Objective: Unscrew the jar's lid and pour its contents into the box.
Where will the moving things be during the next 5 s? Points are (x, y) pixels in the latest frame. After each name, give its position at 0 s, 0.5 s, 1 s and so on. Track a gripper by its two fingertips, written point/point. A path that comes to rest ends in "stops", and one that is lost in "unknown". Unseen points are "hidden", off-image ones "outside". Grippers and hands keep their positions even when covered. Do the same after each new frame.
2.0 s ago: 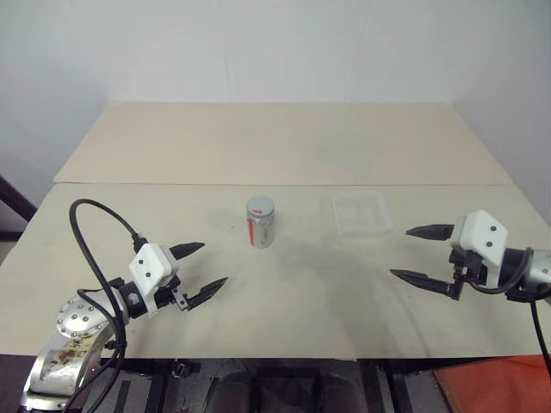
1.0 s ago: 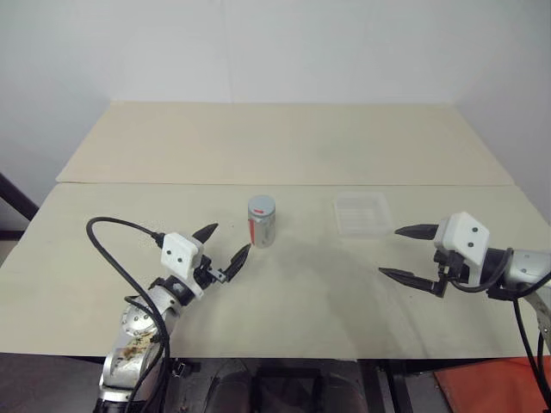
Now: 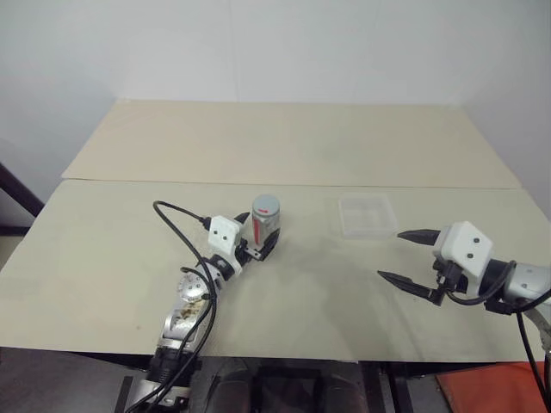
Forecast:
silver jar with red stripe: (266, 225) (267, 225) (264, 223) (270, 225) (286, 234) (288, 235) (290, 242) (297, 252) (299, 254) (302, 248) (300, 238)
gray lid with red mark: (266, 206) (266, 206) (264, 203) (272, 206) (289, 217) (291, 217) (293, 227) (300, 239) (301, 242) (304, 233) (302, 222)
left gripper: (250, 213)/(280, 228) (252, 206)/(281, 221) (255, 212)/(277, 223) (261, 217)/(284, 227) (277, 228)/(295, 245) (279, 229)/(298, 246) (282, 236)/(303, 253) (289, 246)/(310, 265) (292, 249)/(312, 270) (294, 243)/(314, 262) (291, 232)/(311, 251)
right gripper: (397, 235)/(377, 271) (399, 235)/(378, 271) (400, 232)/(377, 267) (321, 190)/(292, 217) (297, 198)/(269, 225) (299, 200)/(269, 224) (293, 211)/(276, 238) (290, 225)/(289, 257) (291, 226)/(302, 261) (316, 199)/(312, 242) (309, 193)/(272, 216)

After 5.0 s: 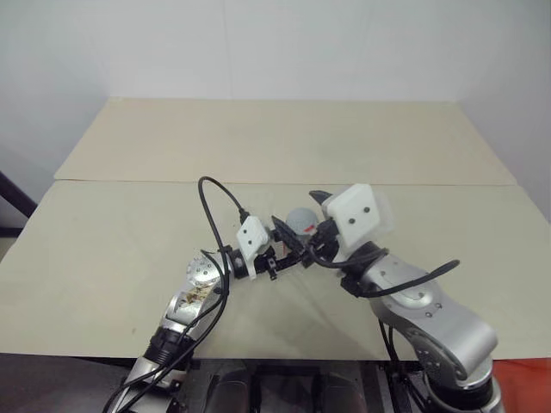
gray lid with red mark: (302, 222) (304, 218) (304, 217) (305, 225) (306, 233) (305, 231) (302, 228) (305, 224) (303, 223) (296, 221) (294, 220)
left gripper: (291, 232)/(311, 251) (292, 229)/(312, 248) (293, 227)/(312, 246) (295, 234)/(314, 254) (297, 241)/(318, 261) (295, 240)/(316, 259) (292, 237)/(313, 255) (294, 234)/(313, 253) (292, 234)/(311, 251) (286, 231)/(306, 248) (284, 231)/(304, 247)
right gripper: (309, 193)/(272, 216) (313, 197)/(276, 217) (308, 199)/(278, 215) (296, 211)/(286, 235) (287, 224)/(300, 257) (301, 213)/(310, 254) (329, 188)/(311, 228) (309, 198)/(277, 223) (312, 198)/(281, 223) (337, 206)/(306, 231) (341, 213)/(311, 239)

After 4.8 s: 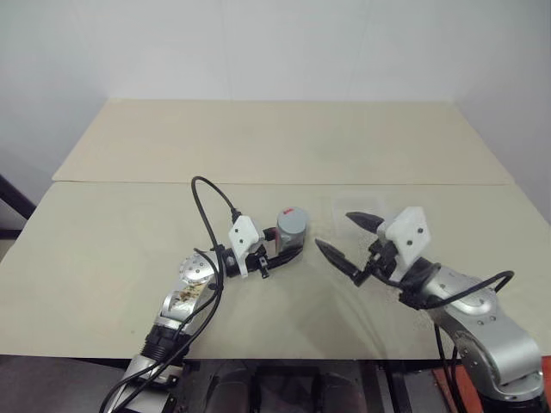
silver jar with red stripe: (291, 235) (293, 235) (296, 236) (294, 235) (291, 235) (292, 238) (293, 240) (293, 240) (294, 238) (294, 228) (295, 218)
gray lid with red mark: (293, 220) (295, 221) (297, 221) (296, 221) (294, 222) (295, 225) (294, 227) (294, 226) (308, 194) (352, 242) (387, 281)
left gripper: (283, 231)/(303, 247) (286, 231)/(305, 248) (288, 232)/(307, 248) (286, 231)/(306, 247) (283, 231)/(304, 247) (284, 233)/(304, 250) (285, 235)/(305, 252) (285, 235)/(305, 252) (286, 234)/(306, 250) (286, 225)/(306, 241) (288, 214)/(307, 230)
right gripper: (345, 214)/(315, 239) (334, 212)/(304, 238) (322, 209)/(293, 237) (326, 208)/(297, 234) (324, 211)/(297, 241) (306, 208)/(281, 240) (298, 206)/(274, 236) (294, 209)/(275, 232) (309, 179)/(290, 193) (355, 227)/(330, 242) (393, 264)/(363, 279)

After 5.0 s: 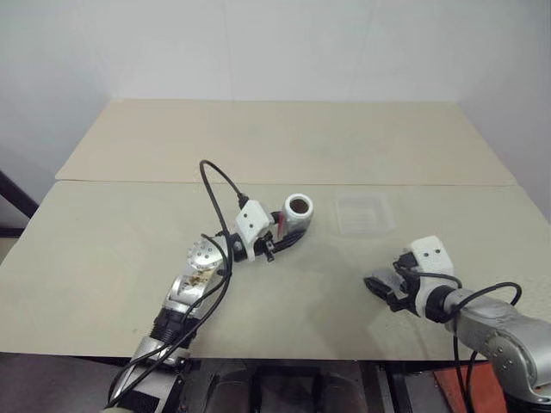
silver jar with red stripe: (295, 218) (326, 200) (359, 186) (364, 181) (336, 174) (343, 142) (361, 151) (354, 158) (320, 167) (302, 187) (294, 197)
left gripper: (288, 214)/(307, 230) (322, 203)/(336, 198) (358, 191)/(370, 174) (363, 184)/(378, 169) (330, 169)/(348, 176) (340, 145)/(352, 131) (360, 156)/(372, 135) (356, 162)/(355, 140) (311, 153)/(332, 171) (292, 179)/(313, 193) (280, 194)/(308, 210)
right gripper: (393, 264)/(363, 279) (406, 250)/(372, 265) (422, 242)/(383, 256) (434, 251)/(391, 262) (428, 249)/(386, 260) (427, 240)/(385, 253) (435, 241)/(391, 253) (442, 245)/(396, 256) (437, 243)/(392, 255) (427, 238)/(383, 252) (421, 236)/(379, 252)

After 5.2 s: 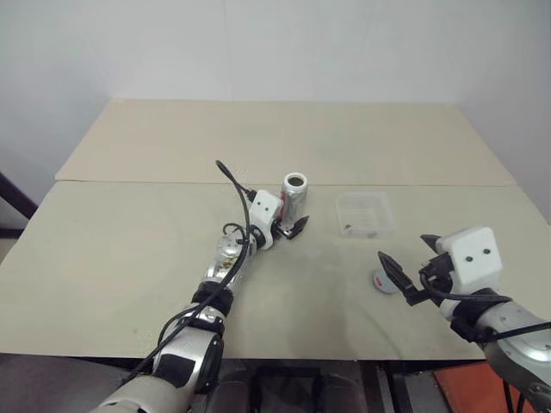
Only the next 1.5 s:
left gripper: (276, 196)/(309, 215) (249, 217)/(274, 242) (219, 240)/(238, 276) (208, 248)/(224, 289)
right gripper: (420, 236)/(378, 252) (412, 239)/(374, 259) (421, 258)/(395, 289) (424, 261)/(404, 296)

